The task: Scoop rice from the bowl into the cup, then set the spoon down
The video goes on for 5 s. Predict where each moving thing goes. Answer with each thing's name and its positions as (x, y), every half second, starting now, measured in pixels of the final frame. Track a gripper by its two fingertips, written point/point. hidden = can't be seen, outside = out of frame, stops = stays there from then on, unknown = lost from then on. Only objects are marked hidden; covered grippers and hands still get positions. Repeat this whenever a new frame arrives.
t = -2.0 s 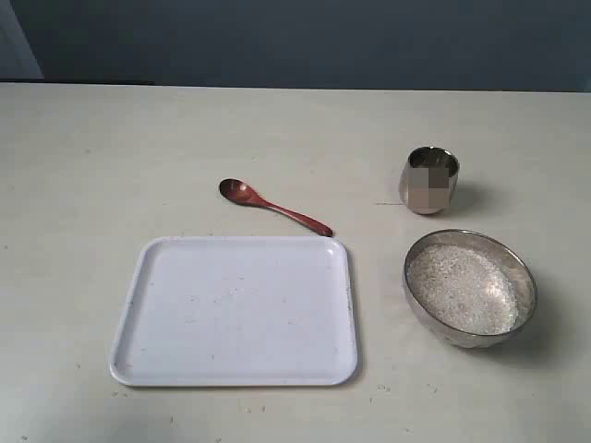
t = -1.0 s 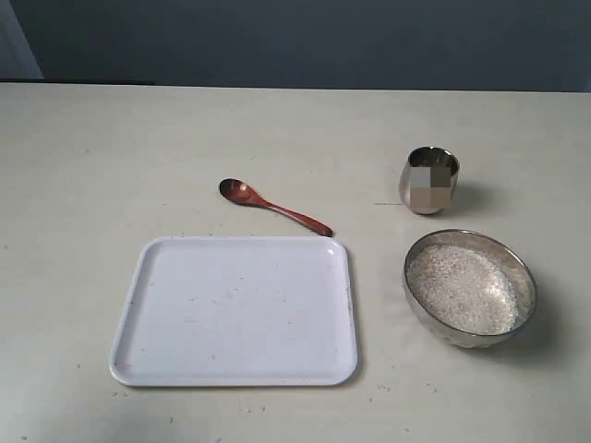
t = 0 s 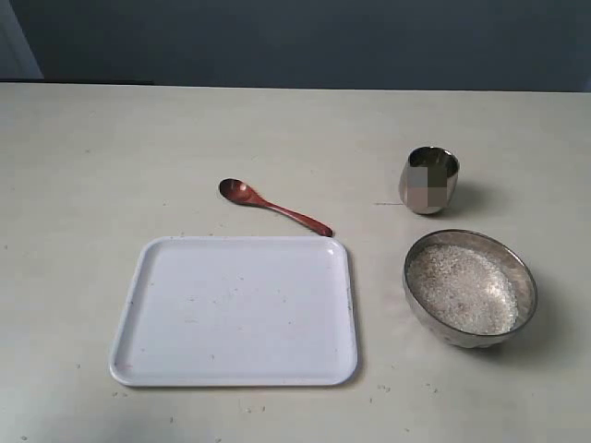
red-brown wooden spoon: (274, 207) (274, 207) (274, 207) (274, 207) (276, 205) (279, 201) (337, 168) (464, 97) (537, 219) (535, 254) (528, 267)
robot's right gripper: outside (357, 116)/(379, 100) (325, 145)/(343, 128) (291, 211)/(311, 190) (293, 232)/(310, 209) (302, 226)/(308, 217) (346, 137)/(353, 126) (491, 127)/(505, 113) (585, 255)/outside outside (580, 279)/(580, 260)

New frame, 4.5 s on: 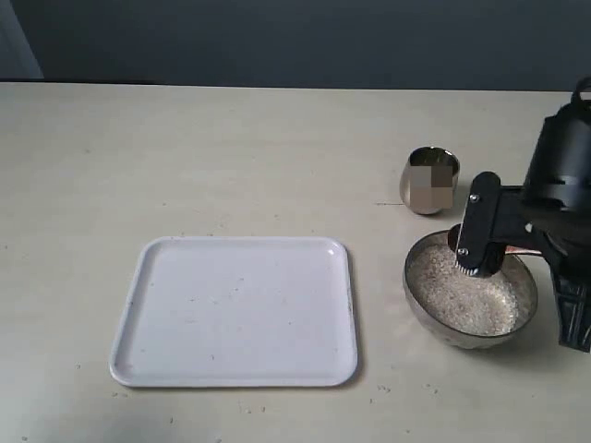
red-brown wooden spoon: (535, 254) (528, 267) (522, 280) (511, 293) (513, 303) (523, 303) (524, 302) (519, 299) (525, 297) stops
robot's right gripper: outside (580, 279)/(580, 260) (575, 287)/(574, 267) (560, 296)/(557, 277) (560, 312)/(556, 292) (572, 320)/(570, 301) (572, 321)/(570, 301) (570, 319)/(572, 300) (575, 329)/(579, 311) stops

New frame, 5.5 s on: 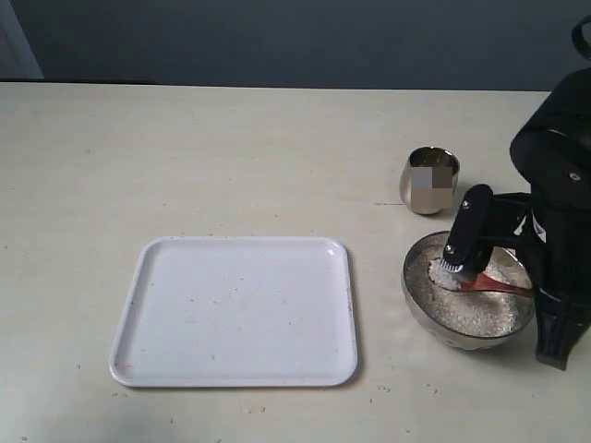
red-brown wooden spoon: (525, 292) (522, 257) (525, 251) (522, 227) (515, 190) (513, 172) (510, 163) (496, 152) (498, 152) (503, 152) (505, 151)
robot's right gripper: (575, 324)/(579, 306) (579, 288)/(586, 271) (576, 293)/(582, 276) (575, 247)/(582, 231) (569, 223)/(577, 209) (535, 202)/(543, 190) (541, 194)/(549, 183) (522, 179)/(531, 168) (525, 180)/(534, 169) (532, 180)/(541, 169) (533, 179)/(541, 168)

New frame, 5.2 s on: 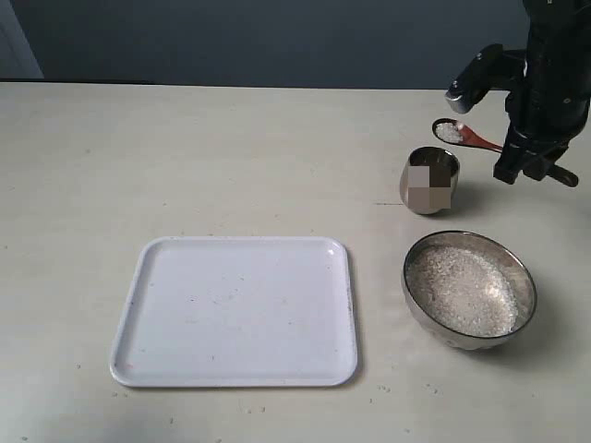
red-brown wooden spoon: (505, 150) (508, 153) (504, 150) (501, 150) (503, 149) (511, 166) (514, 168) (506, 158) (499, 152) (496, 147) (495, 145)
robot's right gripper: (534, 179)/(542, 168) (537, 180)/(545, 169) (534, 178)/(543, 166) (532, 178)/(540, 166) (533, 176)/(542, 163) (553, 202)/(561, 189) (549, 191)/(557, 178) (532, 182)/(539, 167) (531, 168)/(537, 153) (529, 167)/(535, 151) (530, 161)/(535, 146)

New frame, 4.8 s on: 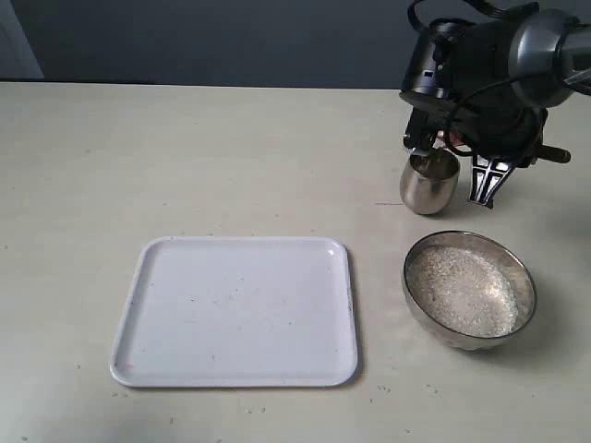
red-brown wooden spoon: (495, 145) (494, 146) (510, 156) (504, 148) (505, 150) (505, 153) hidden (423, 152) (353, 174) (291, 240) (287, 282)
robot's right gripper: (530, 162)/(535, 146) (529, 163)/(535, 147) (551, 170)/(555, 154) (543, 158)/(547, 142) (549, 169)/(551, 152) (550, 145)/(552, 128) (560, 160)/(564, 143) (476, 214)/(492, 204) (351, 188)/(366, 184) (295, 277)/(308, 274) (292, 323)/(305, 320)

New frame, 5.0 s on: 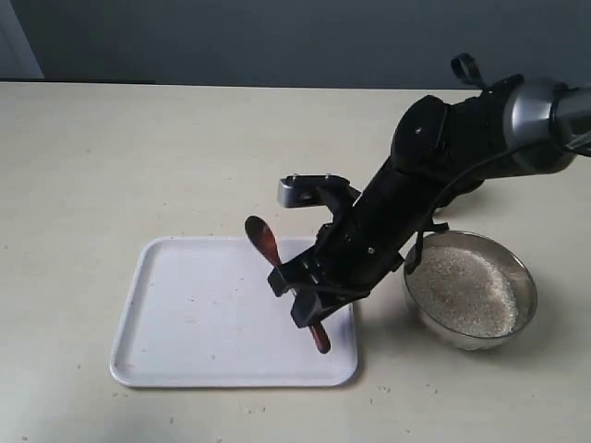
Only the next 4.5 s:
red-brown wooden spoon: (287, 282) (275, 302) (258, 325) stops
robot's right gripper: (292, 323)/(305, 320) (283, 344)/(297, 338) (280, 346)/(299, 339) (343, 170)/(343, 170) (447, 52)/(447, 52) (492, 33)/(493, 33) outside outside outside outside

